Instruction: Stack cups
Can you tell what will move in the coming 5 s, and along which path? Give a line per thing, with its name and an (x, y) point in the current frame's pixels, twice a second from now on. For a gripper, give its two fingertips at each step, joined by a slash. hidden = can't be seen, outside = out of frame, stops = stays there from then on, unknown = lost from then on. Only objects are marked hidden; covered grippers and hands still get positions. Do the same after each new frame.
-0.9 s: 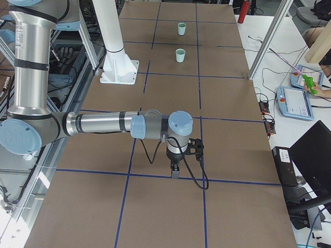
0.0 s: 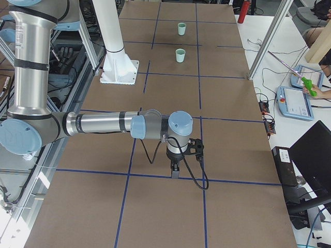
pale green cup: (182, 29) (182, 29) (182, 29) (182, 29) (182, 27) (182, 26) (186, 19) (188, 20) (185, 33) (183, 41) (183, 45)
right gripper: outside outside outside (183, 23)/(183, 20) (183, 23)/(183, 21) (183, 23)/(183, 21) (186, 16)/(186, 15) (188, 17)/(188, 16) (185, 29)/(185, 28) (183, 38)/(183, 36) (183, 41)/(183, 40)

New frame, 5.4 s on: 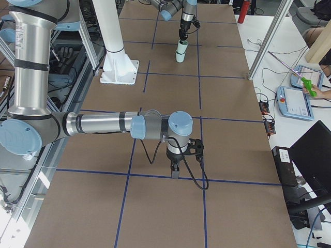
pale green cup: (182, 47) (181, 50) (181, 52) stops
right gripper: (182, 44)/(182, 42) (188, 32)/(188, 30) (194, 20)/(194, 18) (199, 12)/(199, 9) outside outside outside outside outside outside outside

